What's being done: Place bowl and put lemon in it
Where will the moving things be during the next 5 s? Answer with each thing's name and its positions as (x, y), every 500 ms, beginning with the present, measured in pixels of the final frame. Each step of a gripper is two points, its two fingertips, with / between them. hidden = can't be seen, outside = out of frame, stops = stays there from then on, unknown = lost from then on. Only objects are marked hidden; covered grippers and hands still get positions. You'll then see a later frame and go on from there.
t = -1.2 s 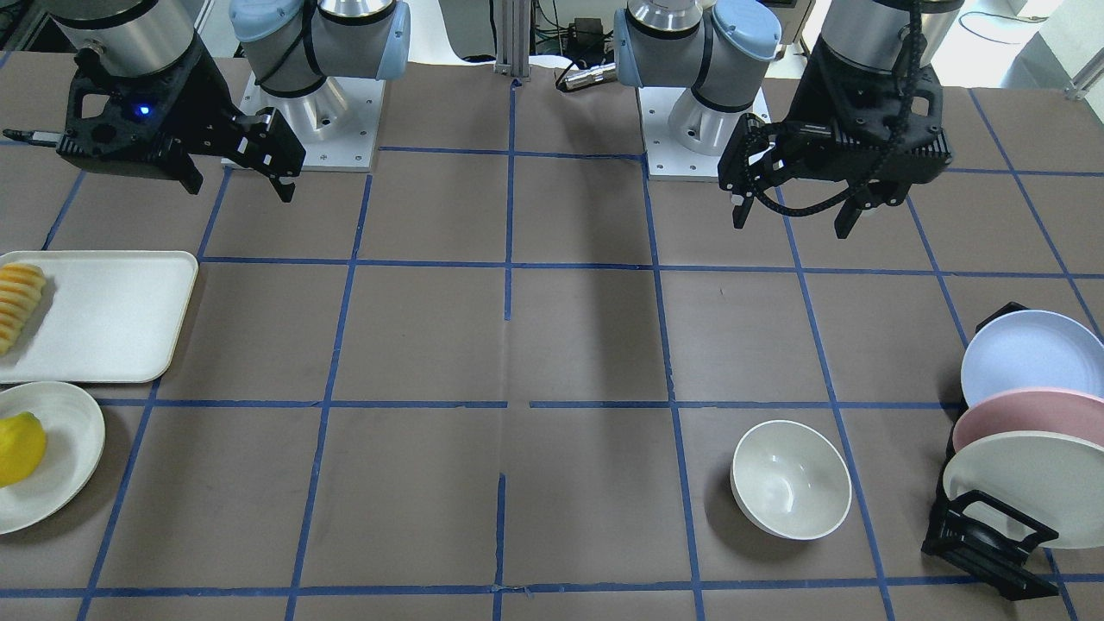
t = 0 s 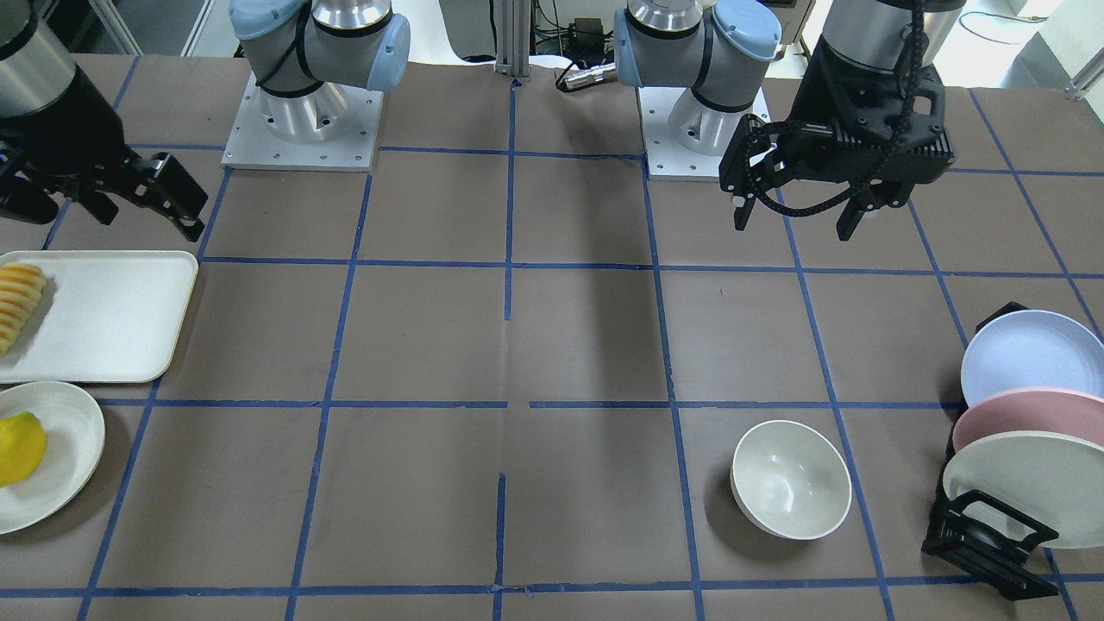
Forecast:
white bowl: (790, 480) (790, 480) (790, 480) (790, 480) (790, 480) (790, 479) (791, 467) (792, 455) (705, 431) (603, 404) (510, 380)
yellow lemon: (16, 448) (16, 448) (16, 448) (16, 448) (16, 448) (16, 448) (16, 448) (16, 448) (16, 437) (17, 423) (31, 409)
robot's left gripper: (835, 236)/(742, 226) (818, 246)/(727, 233) (795, 255)/(711, 249) (845, 326)/(771, 331) (874, 429)/(804, 436) (885, 470)/(819, 469) (850, 471)/(827, 472) (842, 459)/(842, 459) (764, 429)/(764, 429) (600, 392)/(600, 392) (554, 381)/(554, 381)
robot's right gripper: (195, 235)/(116, 220) (91, 301)/(15, 284) (23, 365)/outside (4, 412)/outside (17, 426)/outside (23, 439)/outside (34, 443)/outside (38, 444)/outside (25, 439)/outside (28, 421)/outside (49, 385)/(2, 381)

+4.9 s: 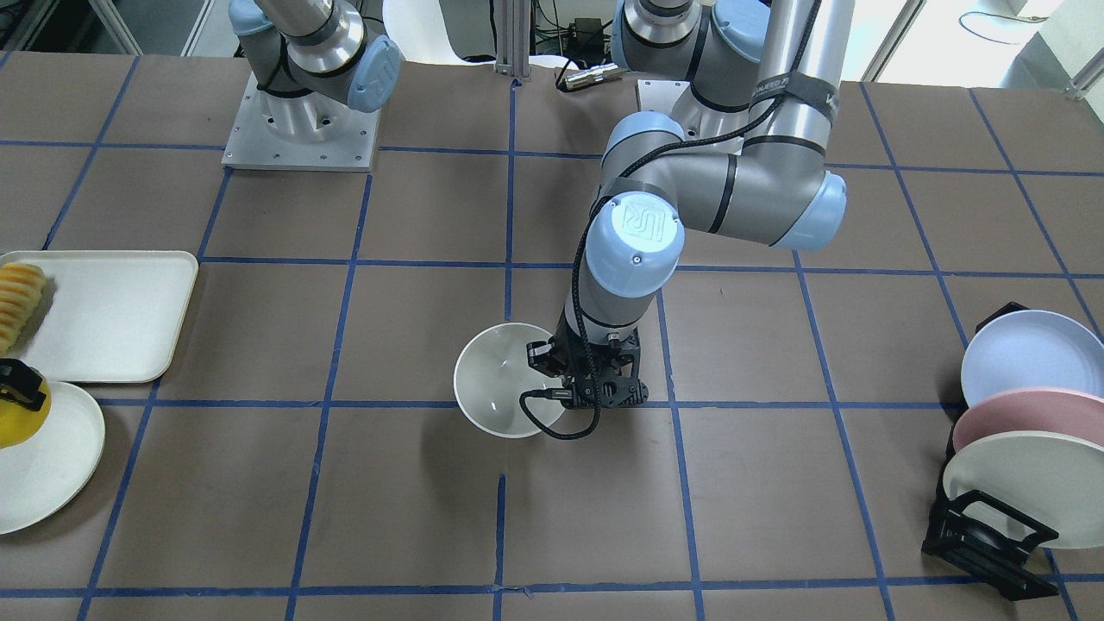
yellow lemon: (17, 411) (150, 399) (283, 390) (393, 388) (441, 389) (488, 390) (499, 390) stops
robot's left gripper: (556, 381)/(556, 381) (554, 385)/(540, 386) (610, 347)/(543, 352) (732, 257)/(653, 257) (786, 261)/(707, 258) (782, 258)/(701, 263) (769, 253)/(687, 257) stops
robot's right gripper: (45, 388)/outside (161, 376)/(110, 376) (313, 368)/(264, 367) (428, 372)/(382, 374) (506, 370)/(464, 373) (518, 373)/(479, 377) (517, 376)/(479, 380) (518, 375)/(472, 379) (514, 353)/(448, 356) (414, 317)/(335, 315) (304, 216)/(219, 209)

